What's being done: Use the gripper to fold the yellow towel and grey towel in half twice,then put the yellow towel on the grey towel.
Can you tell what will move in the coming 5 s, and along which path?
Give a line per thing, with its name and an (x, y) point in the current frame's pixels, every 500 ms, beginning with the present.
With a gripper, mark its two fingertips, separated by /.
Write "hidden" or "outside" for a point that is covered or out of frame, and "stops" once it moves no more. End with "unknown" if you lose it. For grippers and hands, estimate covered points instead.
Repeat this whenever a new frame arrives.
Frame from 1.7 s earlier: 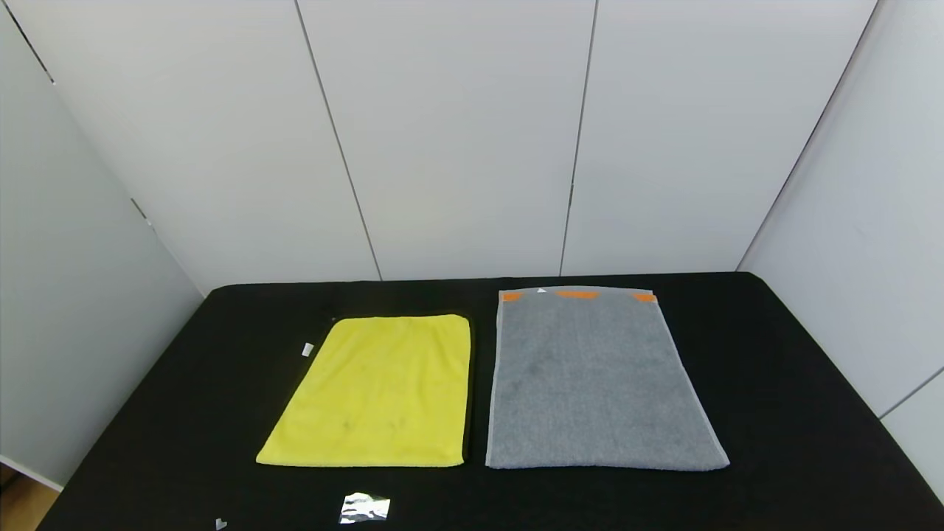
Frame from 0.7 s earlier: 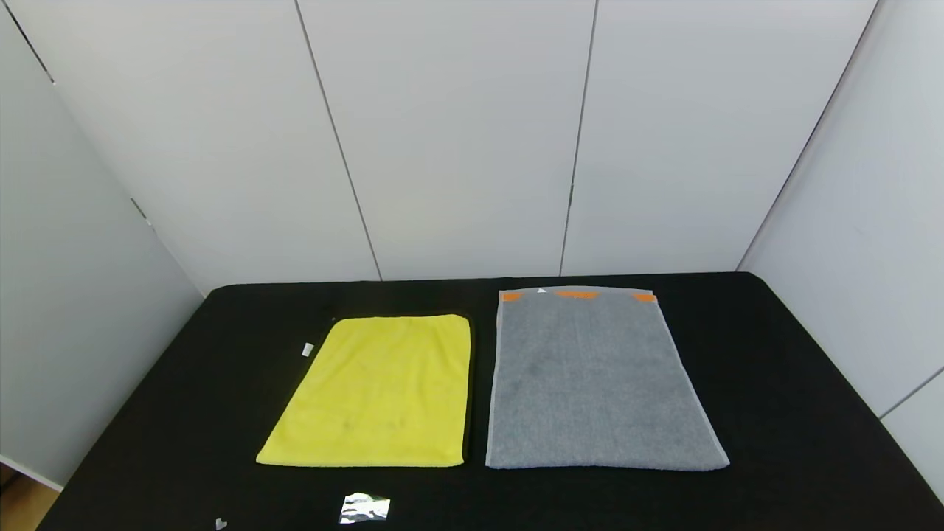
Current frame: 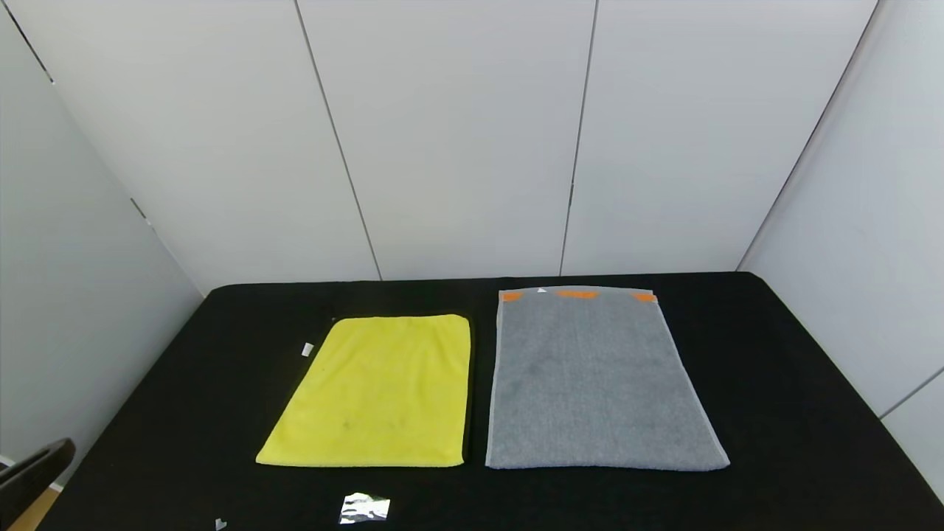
robot's left gripper: outside/(67, 438) (138, 339)/(226, 376) (288, 330)/(360, 378) (368, 344)/(434, 394) (426, 380)/(483, 439) (449, 413)/(496, 479) (466, 431)/(509, 497) (473, 434)/(515, 496) (476, 433)/(518, 492) (479, 433)/(522, 489) (484, 430)/(526, 484)
robot's right gripper: outside (909, 381)/outside (799, 380)/(876, 357) (745, 402)/(811, 376) (721, 424)/(781, 396) (715, 448)/(770, 416) (709, 460)/(762, 429) (704, 474)/(755, 443) stops

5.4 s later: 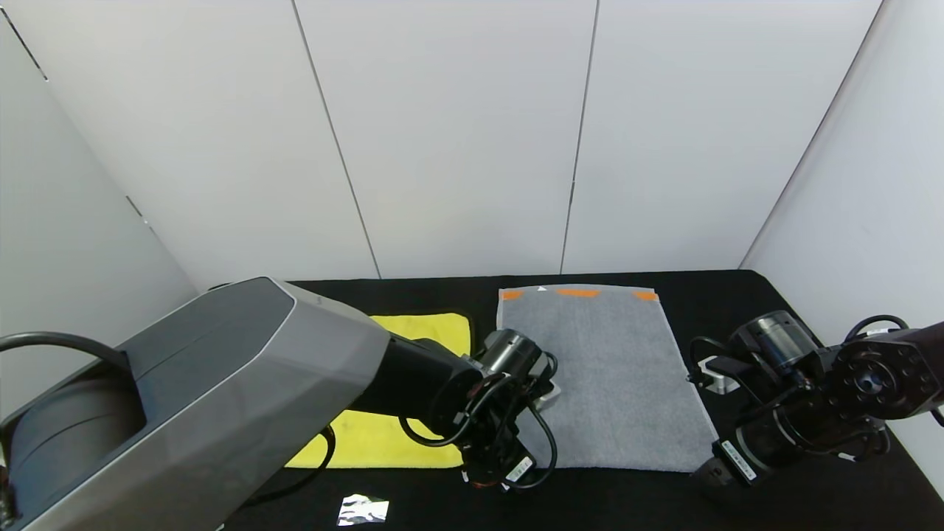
robot's left gripper: (486, 433)/(519, 476) (499, 451)/(502, 455) (500, 450)/(503, 453) (501, 447)/(504, 450) (502, 445)/(504, 448) (502, 445)/(505, 448) (502, 444)/(505, 448) (497, 451)/(500, 454) (482, 482)/(485, 486) (472, 488)/(475, 493) (483, 425)/(487, 428)
robot's right gripper: (700, 479)/(750, 448) (700, 479)/(750, 448) (692, 469)/(742, 440) (689, 473)/(739, 445) (688, 478)/(737, 449) (699, 472)/(723, 457) (710, 465)/(713, 463) (721, 475)/(724, 473) (742, 503)/(745, 501) (753, 507)/(757, 505) (732, 444)/(736, 442)

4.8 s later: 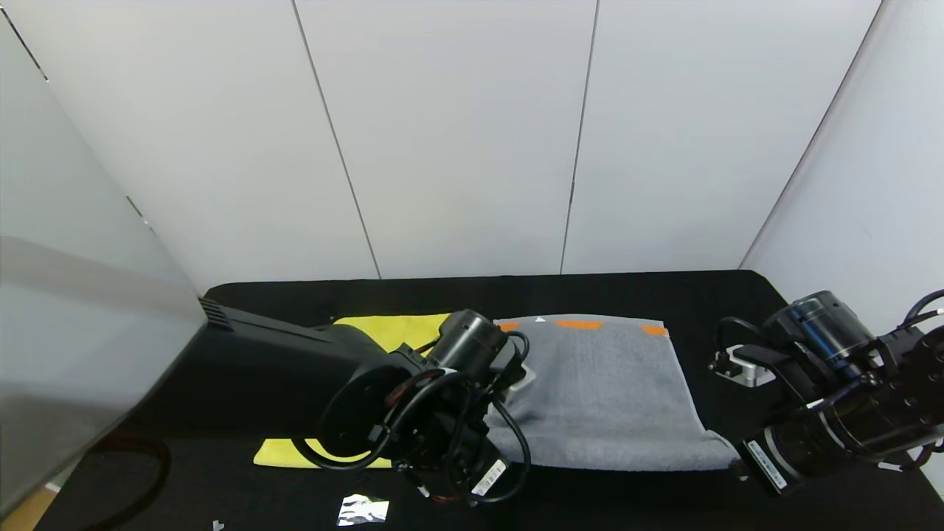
grey towel with orange stripe: (596, 400) (594, 386) (591, 373) stops
robot's left gripper: (476, 452)/(479, 455) (492, 390)/(496, 393) (495, 362)/(499, 364) (492, 357)/(496, 359) (487, 351)/(508, 360) (479, 345)/(519, 364) (470, 343)/(518, 366) (461, 343)/(513, 368) stops
robot's right gripper: (740, 469)/(744, 467) (724, 407)/(728, 406) (701, 363)/(705, 362) (684, 357)/(688, 356) (667, 357)/(685, 355) (657, 358)/(696, 354) (660, 381)/(713, 386) (658, 389)/(718, 403) (654, 399)/(715, 415) (650, 400)/(710, 415) (665, 405)/(684, 410)

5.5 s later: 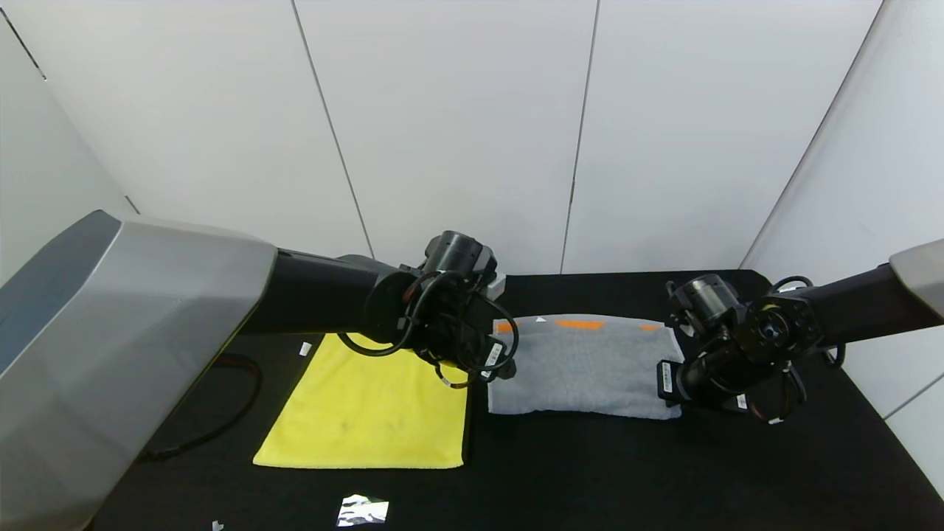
grey towel with orange stripe: (590, 367) (610, 373) (617, 375) (613, 376) (598, 376) (586, 378) stops
robot's left gripper: (453, 344)/(508, 370) (450, 342)/(505, 368) (445, 340)/(501, 366) (433, 337)/(491, 364) (414, 338)/(473, 364) (405, 341)/(464, 367) stops
robot's right gripper: (674, 406)/(678, 406) (708, 400)/(712, 401) (733, 387)/(738, 388) (695, 371)/(700, 371) (637, 379)/(641, 378) (599, 393)/(603, 392) (578, 410)/(593, 406) (555, 418)/(599, 406) (557, 407)/(612, 394) (597, 394)/(660, 383) (616, 389)/(679, 381)

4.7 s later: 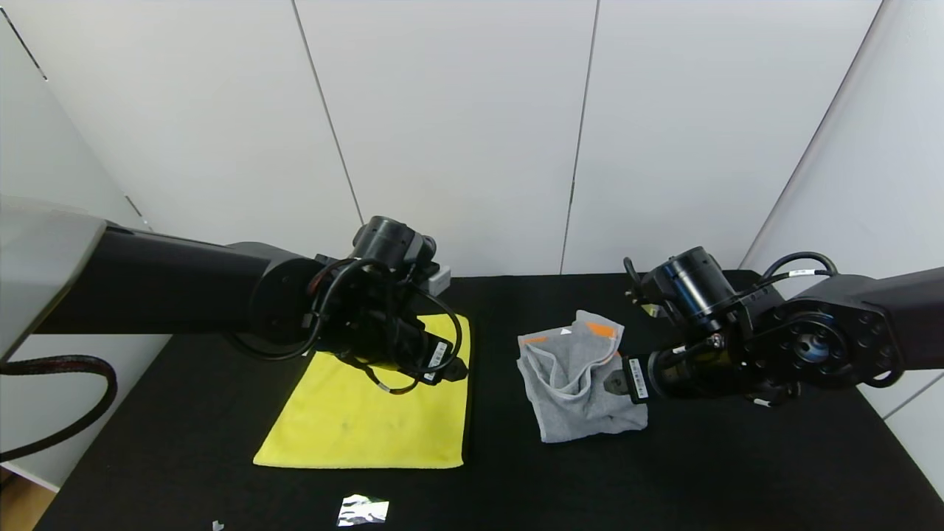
robot's left gripper: (400, 346)/(459, 372) (400, 348)/(459, 374) (399, 350)/(458, 376) (398, 353)/(457, 380) (392, 351)/(452, 378) (335, 351)/(394, 379) (267, 374)/(325, 406) (234, 384)/(288, 418) (248, 404)/(291, 444) (253, 420)/(290, 464) (259, 425)/(296, 468)
robot's right gripper: (611, 387)/(675, 379) (613, 389)/(676, 382) (601, 374)/(660, 371) (566, 360)/(622, 357) (555, 362)/(612, 356) (528, 367)/(585, 347) (487, 392)/(545, 360) (456, 401)/(516, 363) (424, 445)/(483, 396) (426, 457)/(483, 409) (421, 468)/(477, 420)

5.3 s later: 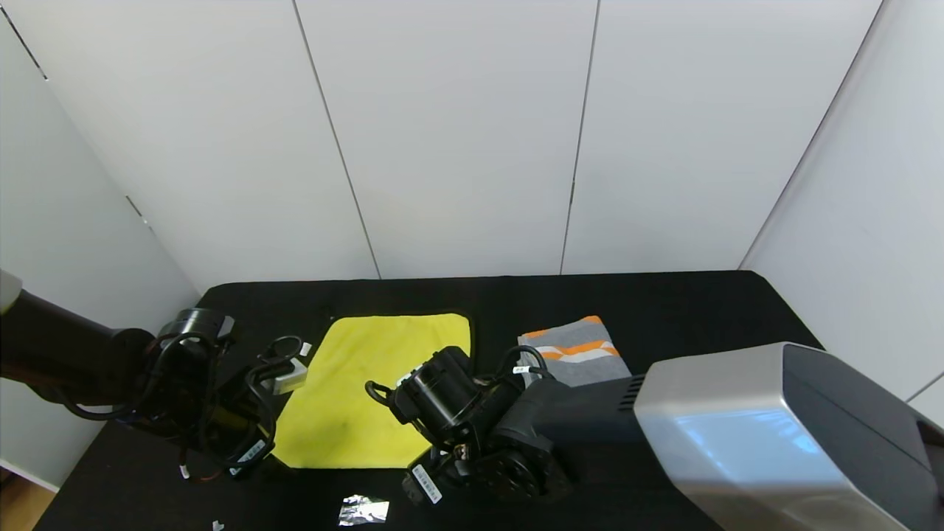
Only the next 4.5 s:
robot's left gripper: (255, 430)/(290, 474) (250, 432)/(285, 477) (257, 437)/(286, 475) (270, 454)/(272, 457) (270, 453)/(272, 455) (272, 448)/(274, 451) (272, 449)/(274, 451) (271, 448)/(273, 450) (276, 447)/(277, 450) (273, 457)/(275, 459)
robot's right gripper: (417, 476)/(473, 427) (416, 479)/(472, 431) (415, 480)/(472, 432) (414, 477)/(471, 431) (417, 477)/(473, 431) (421, 480)/(477, 436) (428, 475)/(480, 436) (449, 459)/(461, 451) (452, 455)/(456, 453) (455, 469)/(459, 466)

